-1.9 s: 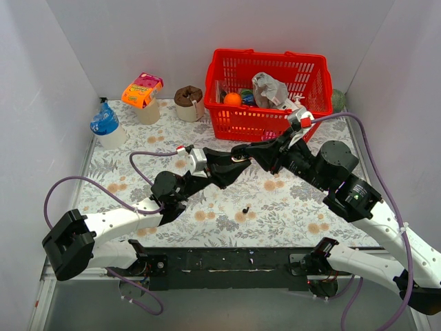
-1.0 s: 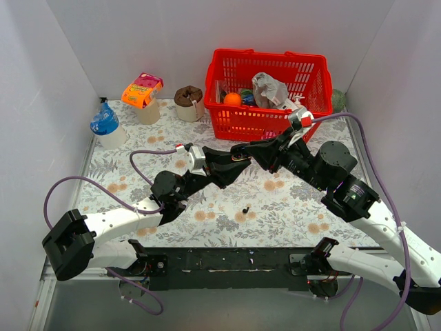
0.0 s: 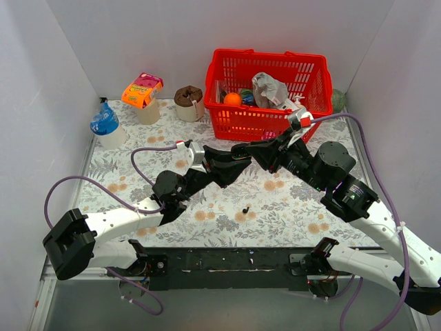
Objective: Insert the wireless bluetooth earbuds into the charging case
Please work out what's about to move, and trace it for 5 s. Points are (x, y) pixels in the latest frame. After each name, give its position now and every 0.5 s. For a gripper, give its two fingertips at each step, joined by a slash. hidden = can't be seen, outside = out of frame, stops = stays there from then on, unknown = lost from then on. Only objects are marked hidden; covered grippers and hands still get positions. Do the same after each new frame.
robot's right gripper: (246, 146)/(249, 144) (245, 146)/(248, 143) (245, 146)/(248, 143) (245, 147)/(248, 145) (247, 150)/(250, 147) (250, 155)/(253, 152) (251, 146)/(254, 144) (250, 147)/(252, 145) stops

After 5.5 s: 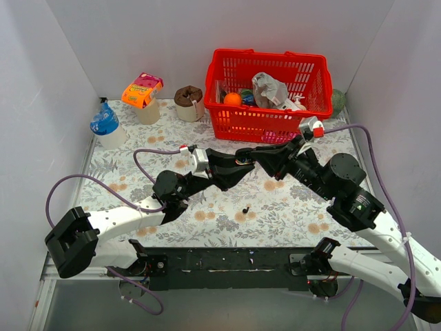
black charging case: (245, 156) (243, 159) (242, 162) (242, 163) (241, 164) (239, 169) (237, 173) (239, 168) (243, 164) (247, 161) (248, 161)
robot's left gripper: (250, 157)/(253, 164) (248, 156)/(251, 163) (248, 160)/(251, 167) (249, 165)/(251, 173) (247, 164)/(249, 171) (244, 173)/(246, 181) (243, 176)/(245, 185) (246, 167)/(248, 174) (250, 164)/(253, 170) stops
robot's right gripper: (252, 151)/(255, 149) (252, 159)/(255, 156) (248, 159)/(251, 156) (245, 154)/(248, 151) (251, 154)/(254, 150) (265, 170)/(267, 167) (260, 175)/(262, 171) (256, 172)/(258, 168) (260, 158)/(262, 155) (256, 156)/(258, 153) (256, 155)/(258, 152)

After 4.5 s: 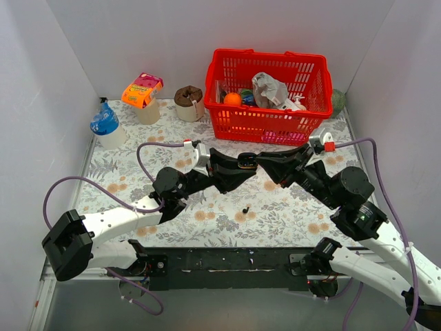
black charging case: (247, 161) (248, 161) (248, 161) (249, 161) (249, 161) (249, 161) (249, 163) (246, 157) (242, 153) (241, 155) (240, 158)
robot's left gripper: (253, 164)/(255, 171) (253, 164)/(255, 170) (254, 164)/(256, 171) (254, 164)/(256, 171) (254, 164)/(256, 170) (254, 163)/(256, 170) (255, 165)/(257, 173) (251, 157)/(254, 163) (247, 153)/(250, 160) (246, 156)/(250, 162) (245, 158)/(249, 165)
robot's right gripper: (256, 156)/(259, 153) (256, 155)/(258, 152) (255, 155)/(257, 152) (254, 156)/(257, 153) (255, 158)/(257, 155) (254, 157)/(257, 155) (253, 156)/(256, 154) (254, 160)/(257, 158) (254, 158)/(256, 156) (246, 161)/(249, 159) (245, 163)/(248, 162)

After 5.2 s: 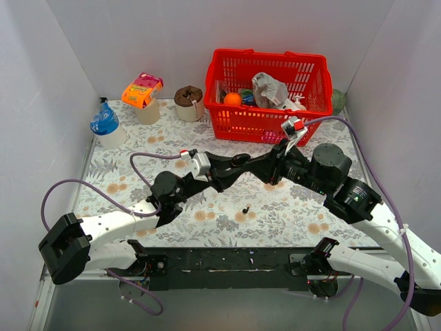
black charging case: (240, 160) (242, 169) (229, 172) (212, 172) (205, 168) (210, 161) (224, 149) (241, 149) (244, 151) stops
robot's left gripper: (245, 160)/(248, 167) (248, 171)/(250, 178) (235, 175)/(238, 181) (218, 176)/(221, 180) (210, 181)/(212, 184) (220, 160)/(223, 162) (228, 152)/(233, 156) (247, 150)/(251, 156) (250, 153)/(254, 159) stops
robot's right gripper: (245, 164)/(247, 161) (243, 161)/(246, 159) (264, 139)/(268, 138) (256, 169)/(260, 169) (257, 169)/(260, 169) (254, 164)/(258, 163) (256, 134)/(260, 133) (252, 140)/(255, 138) (252, 143)/(255, 141) stops

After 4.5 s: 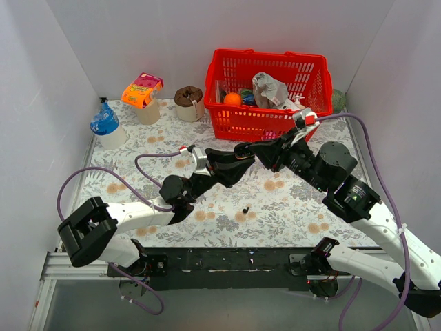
black charging case: (244, 151) (244, 151) (244, 151) (244, 151) (243, 151) (242, 156) (241, 162) (238, 163) (235, 163) stops
black earbud: hidden hidden hidden hidden hidden (249, 151) (249, 158) (246, 159) (243, 159) stops
robot's left gripper: (250, 153)/(254, 158) (251, 153)/(254, 159) (251, 153)/(254, 159) (251, 153)/(254, 159) (250, 152)/(254, 158) (248, 161)/(251, 167) (248, 165)/(250, 171) (244, 165)/(246, 172) (241, 166)/(243, 173) stops
robot's right gripper: (251, 144)/(254, 143) (251, 144)/(255, 142) (251, 144)/(254, 143) (248, 149)/(257, 143) (255, 138)/(273, 128) (260, 143)/(276, 136) (262, 153)/(281, 142) (269, 153)/(289, 143) (266, 155)/(289, 148) (268, 156)/(291, 148) (256, 157)/(275, 144)

